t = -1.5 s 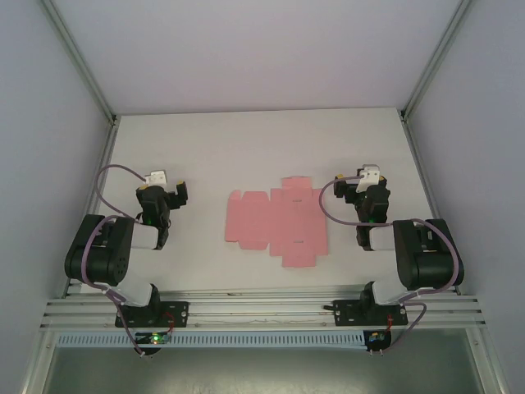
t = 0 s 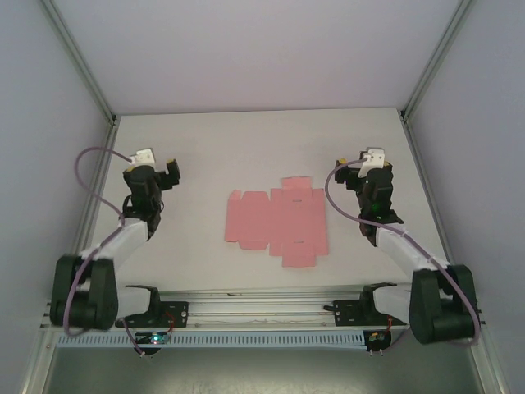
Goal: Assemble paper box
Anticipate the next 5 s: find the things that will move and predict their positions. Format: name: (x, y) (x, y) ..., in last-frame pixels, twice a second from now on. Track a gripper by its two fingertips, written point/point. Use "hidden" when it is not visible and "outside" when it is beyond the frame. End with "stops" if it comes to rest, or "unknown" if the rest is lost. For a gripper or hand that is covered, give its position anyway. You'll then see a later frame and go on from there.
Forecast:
pink paper box: (277, 220) (277, 218) (277, 216) (277, 213) (278, 208) (278, 200) (279, 180) (276, 177) (273, 182) (270, 188) (269, 204)
robot's left gripper: (138, 166)/(168, 159) (184, 189)/(209, 180) (209, 204)/(233, 197) (228, 210)/(248, 203) (245, 199)/(250, 197) (245, 183)/(246, 183) (235, 174)/(236, 174) (230, 174)/(231, 174) (226, 175)/(226, 175) (206, 191)/(227, 190) (175, 211)/(202, 204)
robot's right gripper: (344, 159)/(374, 160) (303, 185)/(329, 186) (300, 210)/(321, 215) (300, 203)/(320, 209) (301, 204)/(320, 209) (313, 191)/(333, 195) (317, 190)/(334, 190) (313, 187)/(320, 185) (318, 186)/(318, 186) (315, 191)/(315, 191) (303, 202)/(303, 202)

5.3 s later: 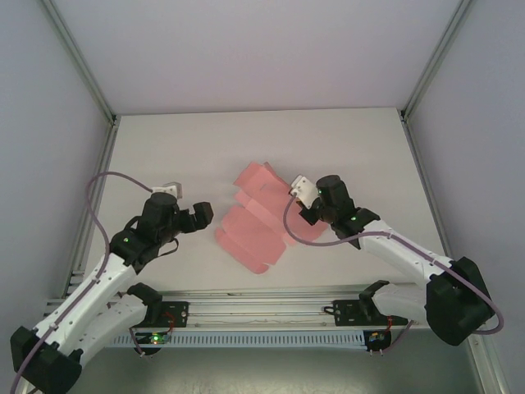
robot's left gripper: (180, 211)/(208, 205) (200, 191)/(227, 190) (230, 172)/(255, 183) (246, 176)/(260, 186) (252, 184)/(262, 191) (255, 188)/(258, 189) (258, 187)/(262, 187) (241, 190)/(263, 188) (208, 202)/(235, 198) (207, 203)/(229, 198) (229, 198)/(239, 196)
robot's right gripper: (299, 196)/(299, 196) (290, 192)/(290, 192) (287, 192)/(287, 191) (286, 191)/(286, 190) (285, 190)/(285, 190) (285, 193)/(285, 193) (283, 194)/(283, 194) (284, 188)/(284, 188) stops

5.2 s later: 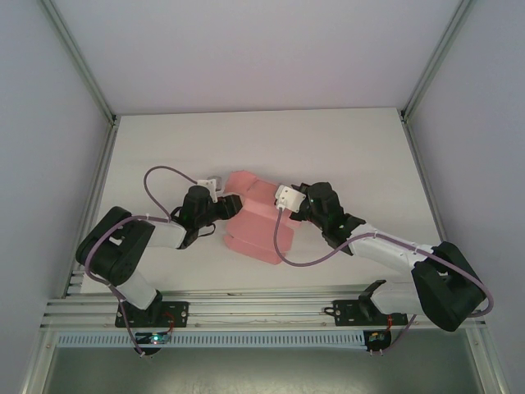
robot's left gripper: (233, 198)/(242, 197) (239, 196)/(245, 195) (250, 201)/(250, 201) (259, 205)/(259, 205) (243, 203)/(259, 206) (182, 203)/(213, 197) (168, 208)/(197, 196) (170, 197)/(196, 184) (190, 184)/(216, 175) (205, 186)/(229, 181) (220, 192)/(238, 191)
robot's right gripper: (287, 189)/(287, 189) (288, 188)/(288, 188) (289, 189)/(289, 189) (288, 191)/(288, 191) (284, 194)/(284, 193) (276, 188)/(276, 188) stops

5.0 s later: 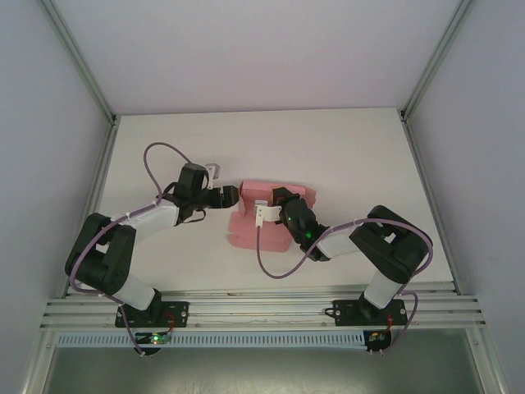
robot's left gripper: (219, 192)/(238, 191) (232, 188)/(247, 190) (231, 206)/(244, 209) (232, 192)/(244, 197) (241, 191)/(251, 196) (242, 190)/(250, 193) (242, 189)/(247, 191) (242, 190)/(243, 191) (234, 192)/(244, 194) (242, 193)/(243, 194) (239, 195)/(240, 195)

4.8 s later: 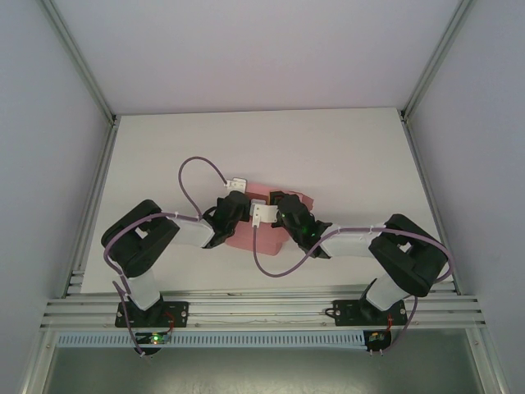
pink paper box: (265, 216) (258, 218) (253, 225) (252, 226) (250, 227) (253, 223) stops
robot's left gripper: (241, 193)/(242, 193) (236, 194)/(237, 194) (227, 205)/(228, 205) (226, 207)/(227, 207) (226, 206)/(227, 206) (231, 205)/(232, 205) (224, 200)/(225, 200) stops
robot's right gripper: (270, 194)/(270, 194) (263, 208)/(276, 179) (289, 192)/(319, 172) (287, 186)/(315, 172) (271, 204)/(295, 182) (268, 198)/(294, 178) (278, 197)/(307, 179) (308, 197)/(335, 193) (298, 206)/(323, 201) (292, 202)/(316, 195) (280, 204)/(304, 194)

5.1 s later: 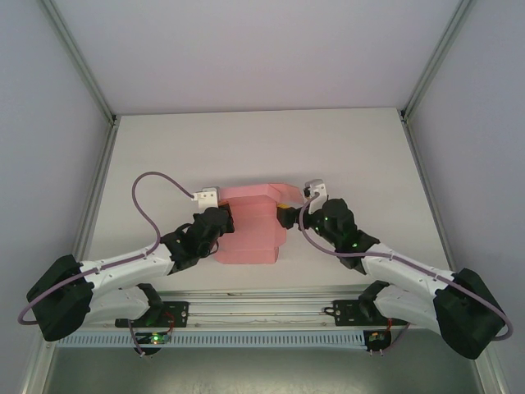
pink paper box: (253, 222) (252, 222) (250, 222) (248, 221) (247, 223) (246, 224) (245, 224) (243, 222) (242, 219) (242, 217) (242, 214)
robot's left gripper: (226, 203)/(227, 203) (225, 204)/(226, 204) (224, 205)/(225, 205) (222, 204)/(223, 204) (219, 206)/(220, 205) (221, 206)/(221, 206) (223, 209)/(224, 209) (225, 209)/(225, 209) (218, 203)/(219, 203) (215, 202)/(216, 201) (218, 198)/(218, 198)
robot's right gripper: (278, 204)/(303, 194) (272, 204)/(299, 195) (270, 204)/(299, 195) (279, 203)/(308, 191) (317, 192)/(346, 186) (305, 196)/(331, 189) (288, 201)/(311, 189) (273, 209)/(294, 195) (286, 200)/(311, 191) (276, 210)/(287, 208) (272, 213)/(276, 212)

